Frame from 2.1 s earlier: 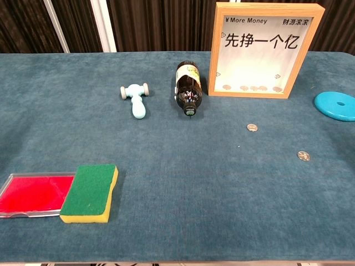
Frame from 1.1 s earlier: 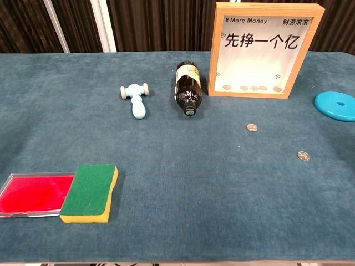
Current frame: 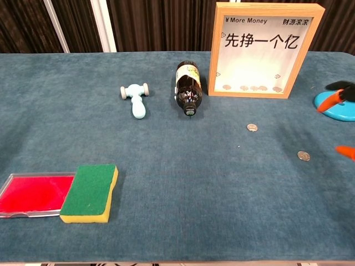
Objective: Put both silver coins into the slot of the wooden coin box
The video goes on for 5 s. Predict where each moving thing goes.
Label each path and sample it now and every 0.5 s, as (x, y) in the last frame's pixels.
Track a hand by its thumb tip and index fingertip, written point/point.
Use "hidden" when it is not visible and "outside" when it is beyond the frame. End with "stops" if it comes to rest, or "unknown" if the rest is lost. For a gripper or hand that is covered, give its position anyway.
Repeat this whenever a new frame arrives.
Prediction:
silver coin: (303, 156) (303, 156) (303, 156) (303, 156) (303, 156) (303, 156) (303, 157) (303, 159) (302, 160) (298, 156) (296, 155)
robot hand: (336, 149)/(318, 110) (314, 152)/(300, 125) (312, 159)/(300, 137) (315, 164)/(304, 144) (316, 168)/(305, 149) (315, 169)/(304, 151) (313, 169)/(303, 153) (309, 167)/(303, 157) (305, 164)/(300, 158) (298, 158)/(299, 155) (296, 157)/(297, 154)

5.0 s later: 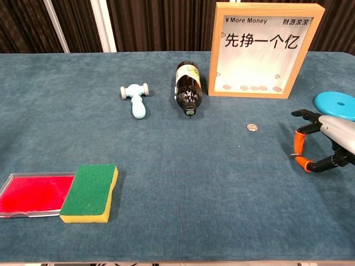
silver coin: (296, 155) (308, 92) hidden hidden hidden hidden (275, 0) (276, 1) (276, 2) (271, 20) (254, 87)
robot hand: (296, 157)/(297, 154) (308, 95)/(309, 91) outside outside outside outside (279, 0)/(277, 0) (278, 0)/(276, 0) (278, 1)/(276, 0) (279, 2)/(276, 1) (282, 0)/(276, 3)

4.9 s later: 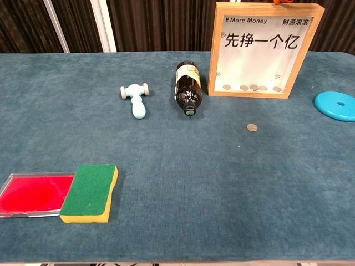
robot hand: (282, 0)/(276, 3) outside (332, 22)/(324, 16) (332, 113)/(316, 83) (308, 129)/(294, 101) (283, 131)/(271, 109) (266, 134)/(256, 117) (260, 134)/(253, 123) (258, 135)/(252, 125) stops

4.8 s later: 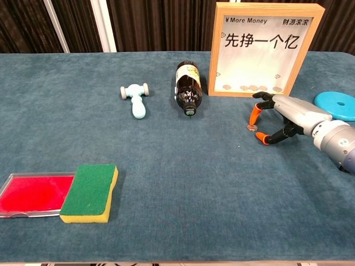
silver coin: (252, 127) (253, 130) (253, 131) (254, 131) (254, 131) (256, 130) (257, 130) (262, 116) (280, 72) hidden hidden
robot hand: (256, 134)/(251, 125) (255, 134)/(253, 127) (256, 134)/(253, 128) (257, 134)/(254, 130) (259, 134)/(253, 129) (258, 134)/(254, 129) (256, 133)/(256, 129) (262, 119)/(262, 115) (280, 75)/(280, 70) outside outside

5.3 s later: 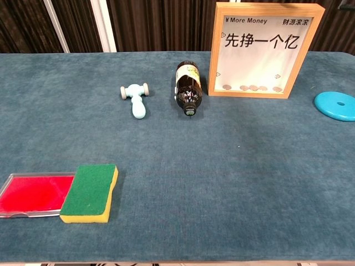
silver coin: hidden (275, 1) (274, 2) (273, 2) (274, 3) (275, 5) (254, 81) (253, 87) stops

